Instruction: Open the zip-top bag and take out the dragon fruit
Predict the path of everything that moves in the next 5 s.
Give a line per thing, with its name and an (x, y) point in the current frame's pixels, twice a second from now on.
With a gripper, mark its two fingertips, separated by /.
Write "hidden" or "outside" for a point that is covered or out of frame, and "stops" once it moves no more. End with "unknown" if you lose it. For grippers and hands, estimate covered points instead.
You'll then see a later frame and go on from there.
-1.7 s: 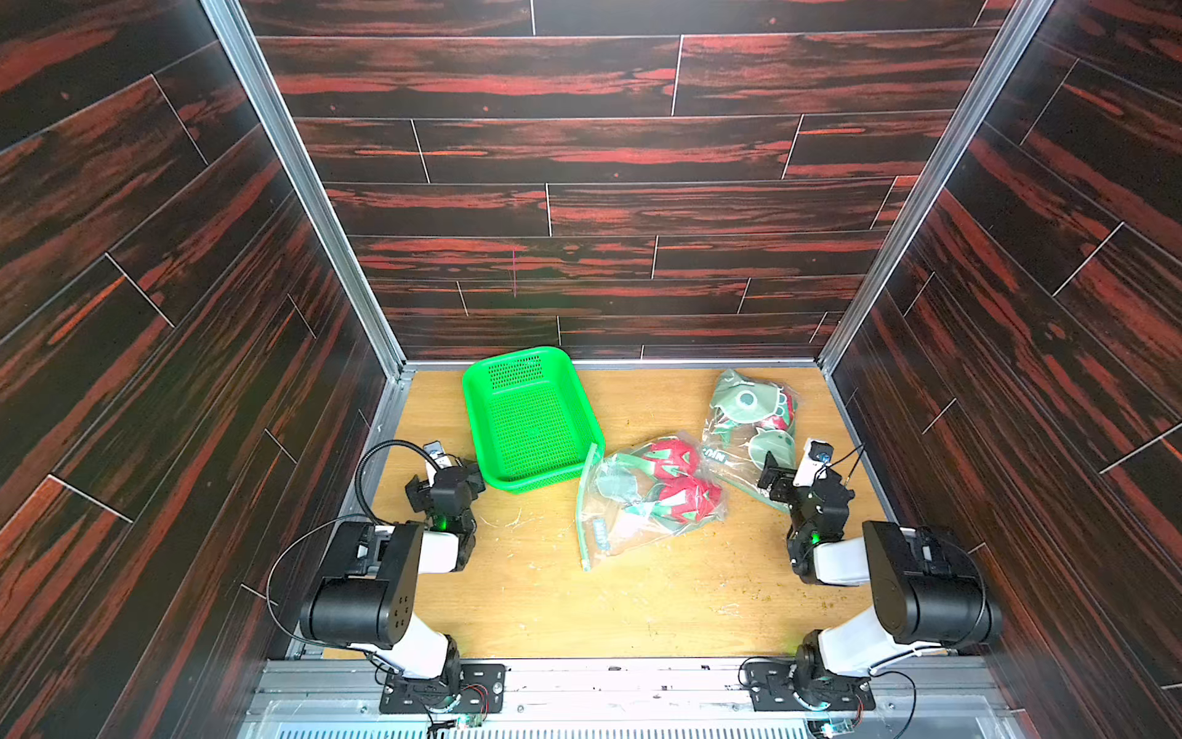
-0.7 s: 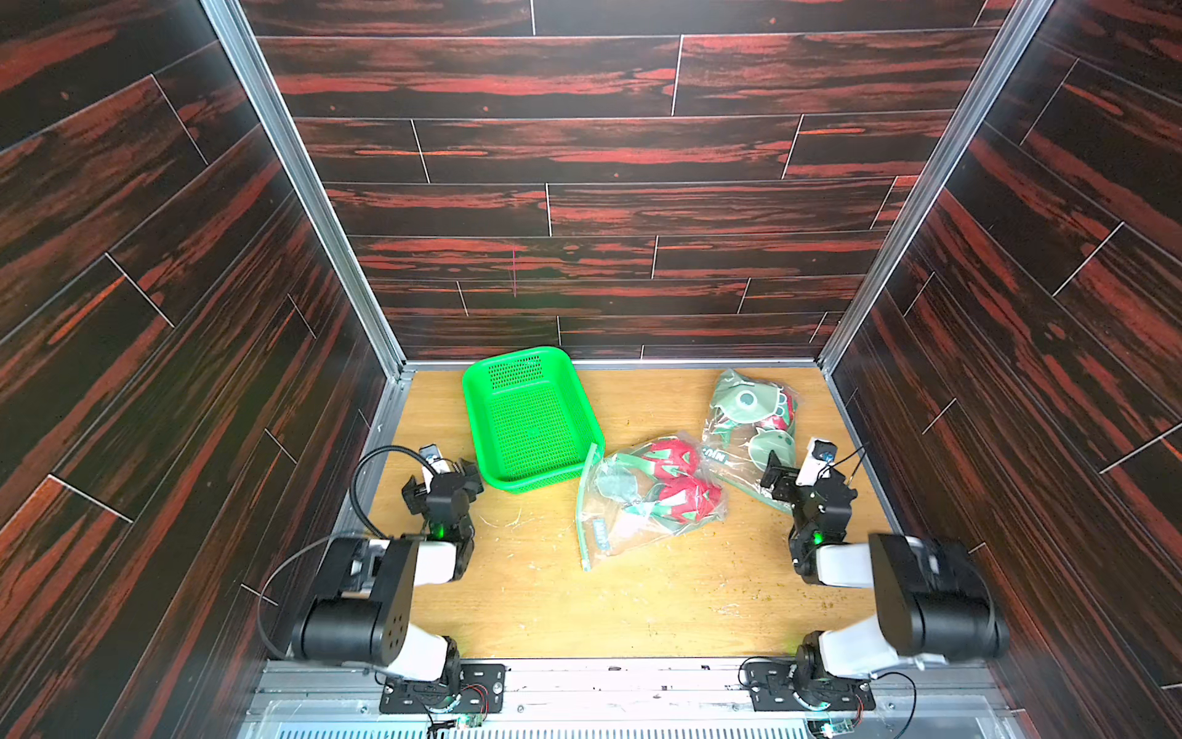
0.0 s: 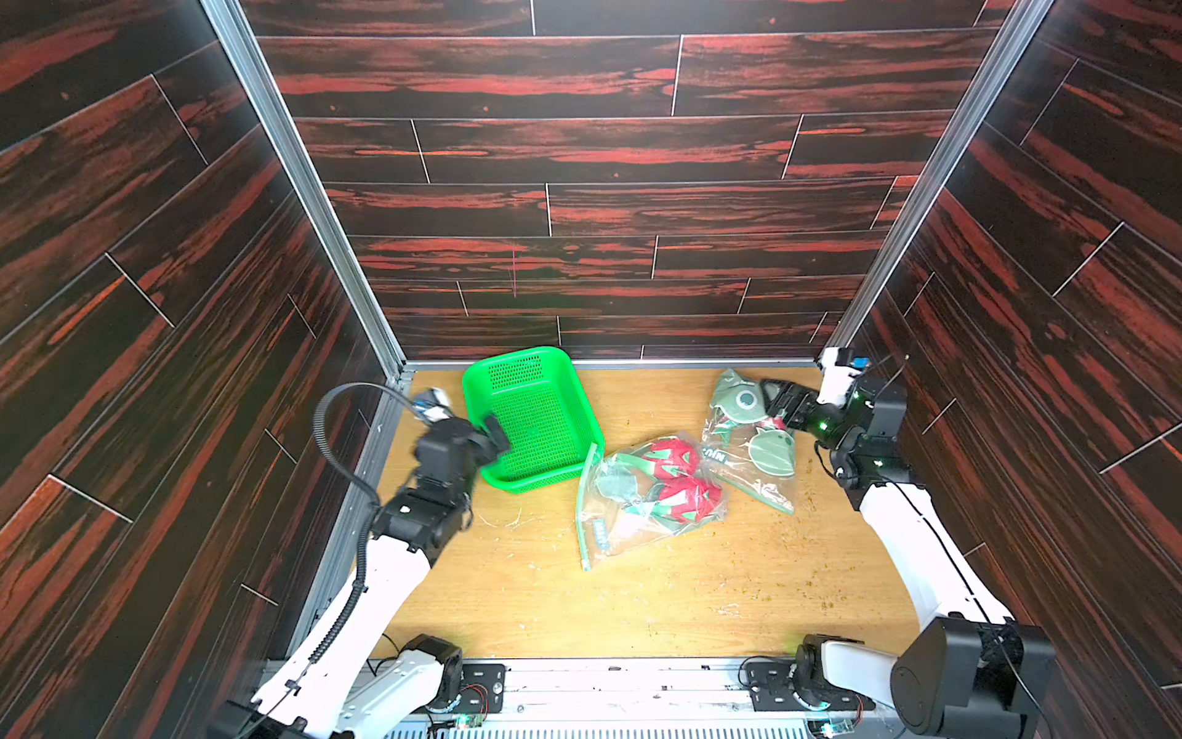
clear zip-top bag: (645, 495) (645, 495) (645, 495) (649, 494) (657, 489) (663, 476) (657, 468) (644, 466) (643, 469) stops
pink dragon fruit: (685, 499) (685, 499) (685, 499) (685, 499) (687, 497) (681, 505) (662, 510) (637, 510) stops
pink dragon fruit: (669, 458) (669, 458) (669, 458) (669, 458) (671, 458) (667, 467) (659, 472) (650, 473) (653, 476) (659, 479) (662, 483)
robot's left gripper: (448, 438)/(495, 418) (533, 514)/(569, 507) (561, 511)/(592, 507) (584, 505)/(598, 505) (603, 474)/(604, 474) (633, 424)/(633, 424) (648, 416)/(648, 416) (651, 413)/(652, 414) (649, 435)/(649, 436) stops
robot's right gripper: (761, 382)/(796, 392) (713, 415)/(736, 418) (704, 422)/(726, 419) (703, 426)/(723, 418) (708, 410)/(725, 397) (706, 394)/(719, 372) (707, 396)/(711, 361) (709, 397)/(707, 357) (698, 401)/(693, 363) (688, 410)/(683, 389) (681, 408)/(679, 395)

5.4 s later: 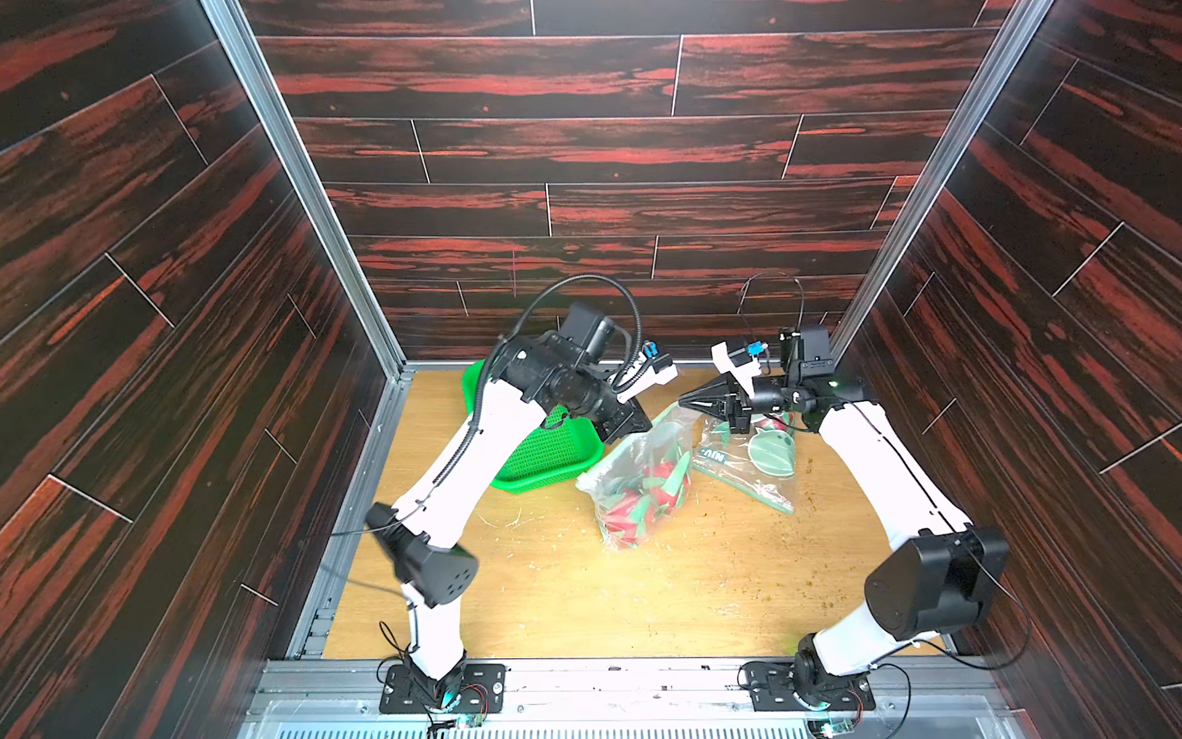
pink dragon fruit: (663, 488) (671, 492) (672, 493) (674, 497) (680, 499) (681, 497) (683, 495) (686, 493) (687, 492) (689, 493) (679, 496)
robot's left gripper: (647, 426)/(648, 428) (577, 417)/(604, 441) (550, 464)/(580, 485) (560, 464)/(581, 479) (557, 449)/(580, 464) (571, 448)/(587, 462) (580, 454)/(584, 458) (582, 456)/(586, 461) (584, 456)/(587, 459) stops

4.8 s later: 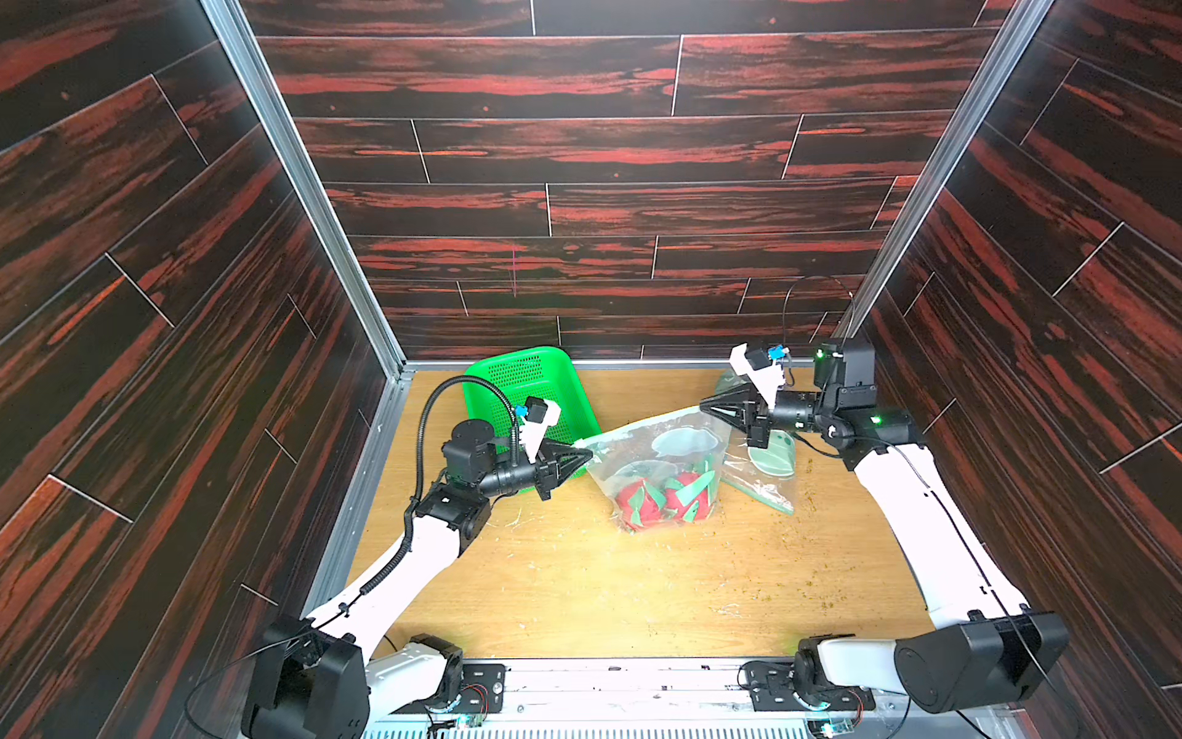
clear zip-top bag: (659, 466) (650, 477) (645, 480) (648, 482) (648, 482) (648, 482) (647, 481) (646, 480) (645, 480) (629, 479) (615, 474)
pink dragon fruit: (639, 503) (613, 508) (595, 496) (595, 497) (595, 498) (596, 499) (597, 501) (597, 504) (595, 504) (585, 504) (572, 501)
pink dragon fruit: (689, 493) (665, 501) (643, 509) (643, 510) (643, 510) (643, 510) (644, 509) (645, 508) (643, 508) (635, 506) (622, 505)
robot's left gripper: (591, 452)/(591, 453) (596, 442)/(596, 442) (611, 435)/(611, 435) (614, 435)/(614, 435) (614, 437)/(614, 437) (616, 437)/(616, 437) (617, 438)/(618, 438) (615, 437)/(615, 437) (612, 437)/(612, 437) (604, 432)/(604, 432) (587, 426)/(587, 426)
robot's right gripper: (702, 404)/(702, 404) (698, 396)/(700, 381) (638, 414)/(637, 397) (616, 425)/(614, 410) (608, 428)/(607, 418) (609, 432)/(607, 419) (608, 427)/(607, 422) (608, 426)/(608, 425) (618, 428)/(618, 427) (652, 434)/(652, 433) (683, 437)/(684, 436)

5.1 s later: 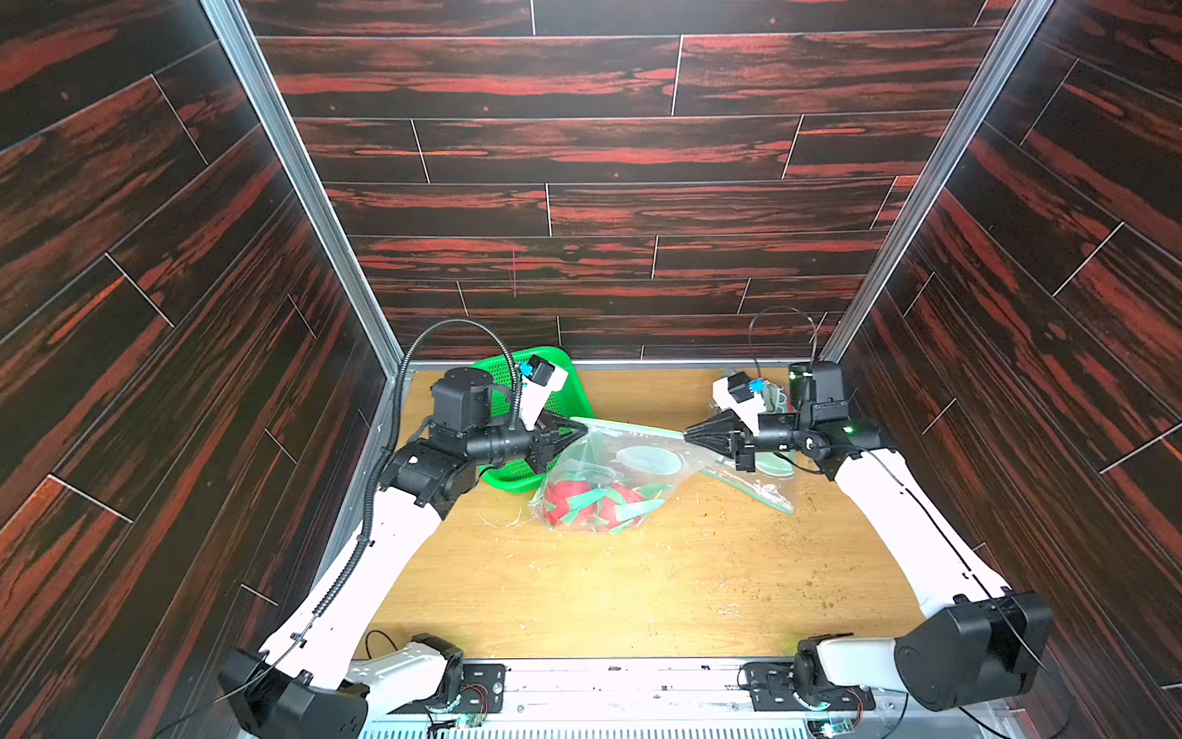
clear zip-top bag: (613, 473) (602, 469) (619, 464) (652, 456) (666, 455) (662, 458) stops
pink dragon fruit: (571, 501) (556, 499) (574, 503) (618, 503) (639, 501) (634, 499) (630, 497) (630, 497) (630, 500) (633, 500) (636, 482)
pink dragon fruit: (621, 504) (608, 501) (625, 494) (665, 485) (683, 479) (675, 478) stops
robot's left gripper: (584, 426)/(584, 426) (571, 422)/(571, 422) (577, 424)/(577, 424) (612, 434)/(612, 434) (619, 438)/(630, 446) (610, 389)/(632, 398) (636, 414)/(658, 424) (639, 408)/(663, 419) (642, 422)/(644, 423) (656, 407)/(656, 407) (659, 393)/(659, 393)
robot's right gripper: (687, 436)/(687, 434) (703, 431)/(703, 430) (709, 425)/(709, 424) (733, 386)/(733, 384) (725, 396)/(726, 395) (720, 401)/(720, 400) (718, 402)/(718, 401) (718, 400)/(718, 398) (717, 398)/(718, 396) (729, 369)/(736, 370) (696, 414)/(708, 422)

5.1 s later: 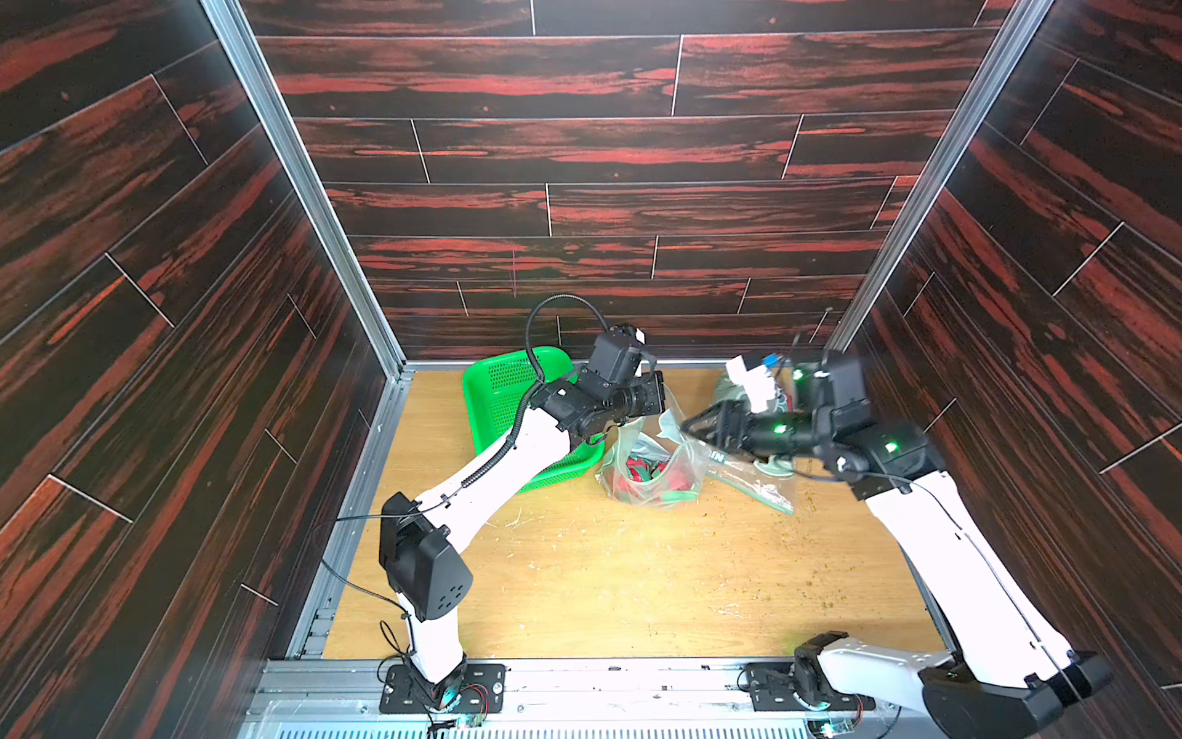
clear zip-top bag: (654, 456) (654, 454) (655, 454) (663, 454) (687, 456) (673, 460) (665, 449) stops
pink dragon fruit: (637, 479) (636, 476) (635, 474) (640, 478) (663, 497) (646, 497) (643, 490) stops
pink dragon fruit: (672, 480) (672, 479) (673, 479) (683, 484) (716, 495) (697, 487) (691, 480) stops
robot's left gripper: (660, 391)/(660, 391) (660, 388)/(660, 388) (661, 388)/(661, 388) (664, 384)/(664, 384) (652, 384)/(652, 384) (636, 404)/(638, 403) (640, 352)/(653, 354) (665, 410)/(674, 412) (659, 417)/(668, 419) (661, 415)/(667, 416) (666, 434)/(676, 437)
robot's right gripper: (682, 427)/(697, 435) (659, 462)/(676, 474) (650, 451)/(668, 464) (683, 434)/(683, 434) (711, 417)/(711, 417) (714, 426)/(714, 426) (692, 408)/(692, 408) stops

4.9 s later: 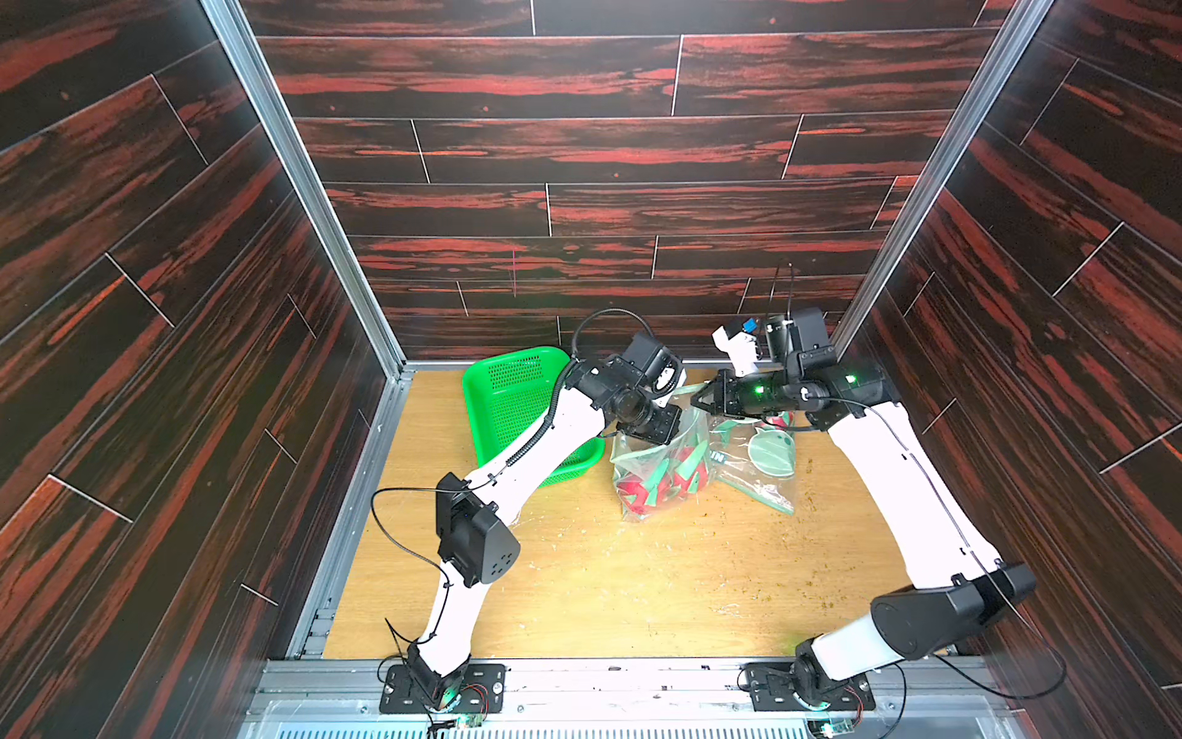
pink dragon fruit: (639, 490) (641, 488) (643, 488) (643, 490) (645, 490) (645, 492) (645, 494) (647, 504) (650, 504) (639, 473) (643, 464)
robot's left gripper: (667, 435)/(676, 437) (659, 438)/(671, 442) (662, 442)/(676, 447) (667, 442)/(682, 449) (675, 444)/(684, 448) (675, 447)/(685, 453) (675, 452)/(686, 460) (681, 457)/(682, 458) (671, 451)/(672, 452) (661, 422)/(662, 422) (668, 381)/(669, 381)
robot's right gripper: (692, 401)/(692, 401) (691, 405)/(691, 405) (691, 411)/(691, 411) (693, 416)/(693, 416) (697, 420)/(697, 420) (701, 419)/(701, 419) (701, 423)/(702, 423) (703, 426)/(703, 426) (706, 424)/(706, 424) (699, 416)/(711, 418) (709, 406)/(725, 410)

